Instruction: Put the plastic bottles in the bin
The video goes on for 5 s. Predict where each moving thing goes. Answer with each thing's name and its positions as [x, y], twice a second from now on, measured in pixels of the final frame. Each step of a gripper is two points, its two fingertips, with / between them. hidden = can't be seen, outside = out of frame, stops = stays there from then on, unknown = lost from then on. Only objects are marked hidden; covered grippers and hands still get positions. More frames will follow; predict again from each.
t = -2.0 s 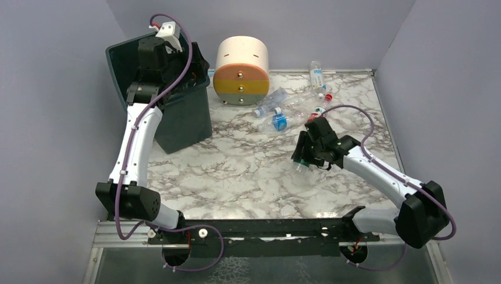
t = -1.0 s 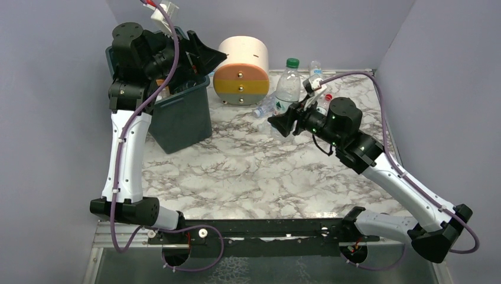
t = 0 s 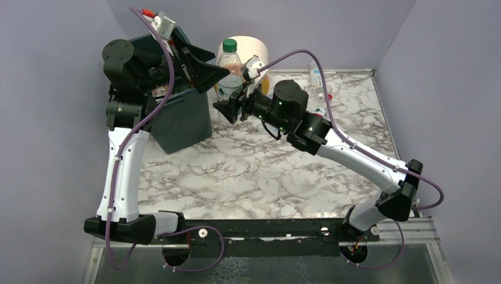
clear bottle with green cap and label: [229, 80] [220, 82] [217, 84] [216, 84] [215, 83] [214, 80] [212, 75] [200, 57] [174, 48] [165, 46] [166, 42]
left gripper: [230, 71]/[216, 55] [230, 75]/[214, 56] [229, 78]/[213, 59] [226, 80]/[213, 62] [225, 76]/[213, 61] [225, 69]/[213, 58] [224, 60]/[211, 53] [212, 42]/[196, 33] [179, 33]/[163, 27] [168, 33]/[153, 29] [168, 29]/[153, 27]
right gripper: [213, 105]/[233, 121] [205, 105]/[224, 122] [204, 107]/[223, 123] [206, 109]/[224, 125] [206, 112]/[223, 128] [205, 115]/[220, 133] [204, 118]/[218, 137] [217, 120]/[232, 140] [230, 127]/[245, 147] [241, 129]/[254, 148] [248, 128]/[260, 146]

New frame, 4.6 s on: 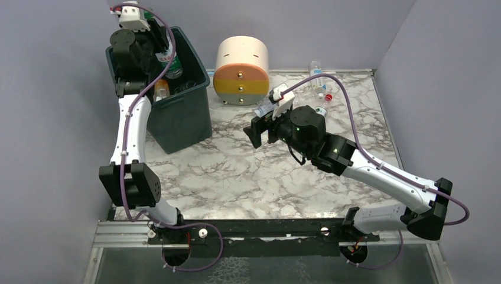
clear bottle with green cap and label: [164, 46] [166, 42] [163, 43] [155, 53] [162, 44] [170, 45] [189, 54] [206, 62] [215, 63] [241, 60] [260, 58]
left gripper: [168, 33]/[152, 30] [169, 28]/[153, 27] [164, 26]/[149, 28] [152, 33]/[139, 38] [157, 22]/[145, 27] [163, 22]/[152, 26] [184, 31]/[173, 30] [203, 40]/[193, 35] [212, 44]/[204, 40] [216, 47]/[209, 43] [220, 50]/[214, 45]
right gripper: [243, 129]/[256, 148] [249, 128]/[261, 146] [252, 127]/[264, 145] [252, 128]/[264, 145] [244, 113]/[258, 130] [231, 96]/[247, 105] [218, 89]/[231, 82] [207, 84]/[218, 65] [207, 85]/[219, 73] [227, 78]/[240, 78] [246, 76]/[260, 80]

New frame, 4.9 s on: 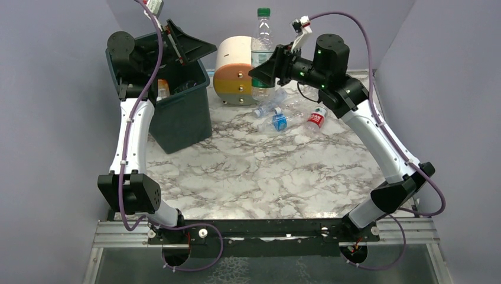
clear bottle with green cap and label: [263, 56] [247, 66] [232, 73] [213, 64] [194, 55] [174, 50] [152, 60] [163, 70] [170, 76] stops
left gripper: [218, 49]/[211, 45] [230, 53]/[223, 49] [236, 58]/[227, 52] [214, 47]/[205, 42] [193, 37]/[183, 33] [172, 31]/[161, 29] [151, 43]/[139, 47] [161, 39]/[147, 38] [172, 42]/[163, 33] [194, 50]/[189, 34] [221, 53]/[214, 38]
right gripper: [248, 74]/[262, 78] [237, 85]/[250, 86] [222, 94]/[235, 93] [224, 94]/[237, 94] [225, 95]/[238, 96] [231, 95]/[244, 97] [256, 94]/[268, 98] [271, 95]/[287, 100] [283, 100]/[302, 105] [295, 107]/[314, 113] [314, 114]/[329, 122]

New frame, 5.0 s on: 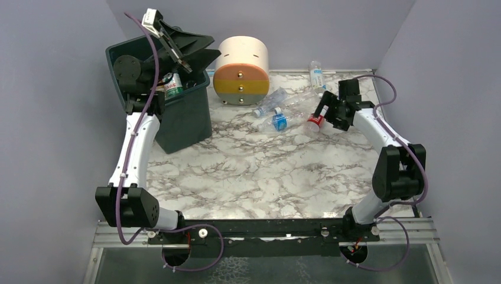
clear bottle with red cap and label: [318, 115] [318, 115] [319, 115] [321, 117] [323, 108] [322, 95] [318, 91] [315, 86] [308, 89] [308, 88] [288, 94]
left gripper: [222, 53]/[214, 38] [262, 72]/[252, 65] [274, 83]/[257, 71] [276, 85]/[259, 73] [276, 86]/[259, 73] [277, 88]/[260, 75] [281, 91]/[264, 77] [284, 92]/[267, 78] [286, 90]/[270, 79] [286, 90]/[272, 81] [288, 93]/[276, 85]
right gripper: [314, 115]/[329, 122] [308, 118]/[324, 127] [305, 125]/[323, 135] [307, 129]/[326, 138] [308, 122]/[325, 130] [308, 115]/[323, 120] [305, 115]/[321, 121] [304, 115]/[321, 124] [298, 118]/[318, 127] [298, 118]/[318, 127] [283, 123]/[301, 129]

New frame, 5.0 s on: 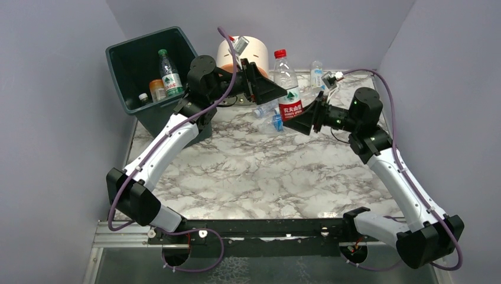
clear bottle with red cap and label: [288, 94] [283, 93] [278, 91] [276, 88] [266, 76] [233, 54] [185, 54] [171, 64] [186, 78] [189, 82] [189, 82]
left gripper: [288, 93]/[276, 85] [287, 94]/[276, 84] [285, 94]/[276, 83] [284, 92]/[275, 80] [276, 79]/[264, 67] [243, 55]/[226, 46] [190, 45]/[173, 42] [169, 46]/[151, 40] [174, 51]/[154, 31] [188, 64]/[164, 42] [200, 70]/[174, 48]
right gripper: [283, 123]/[301, 129] [277, 124]/[296, 131] [272, 125]/[291, 132] [267, 123]/[288, 134] [264, 120]/[284, 130] [267, 116]/[285, 128] [266, 117]/[283, 126] [271, 113]/[287, 121] [285, 103]/[303, 108] [284, 94]/[302, 100] [282, 109]/[301, 115]

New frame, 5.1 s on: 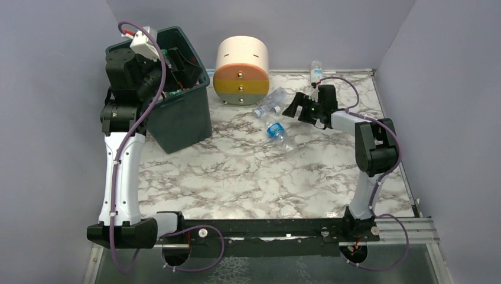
clear bottle with blue label: [278, 134] [271, 137] [269, 137] [269, 138] [269, 138] [271, 131] [274, 104] [266, 92] [257, 80] [248, 83] [247, 83]
left gripper: [202, 71]/[176, 49] [217, 76]/[192, 53] [224, 82]/[201, 59] [225, 86]/[203, 63] [226, 88]/[202, 65] [229, 89]/[204, 66] [235, 89]/[207, 64] [247, 90]/[223, 70] [259, 93]/[241, 78] [263, 93]/[238, 77] [262, 90]/[236, 76]
right gripper: [282, 114]/[301, 120] [279, 123]/[297, 129] [267, 140]/[286, 151] [259, 141]/[278, 154] [256, 144]/[275, 155] [261, 141]/[275, 148] [264, 122]/[278, 130] [257, 112]/[272, 127] [249, 103]/[265, 123] [240, 110]/[258, 130] [240, 111]/[258, 130]

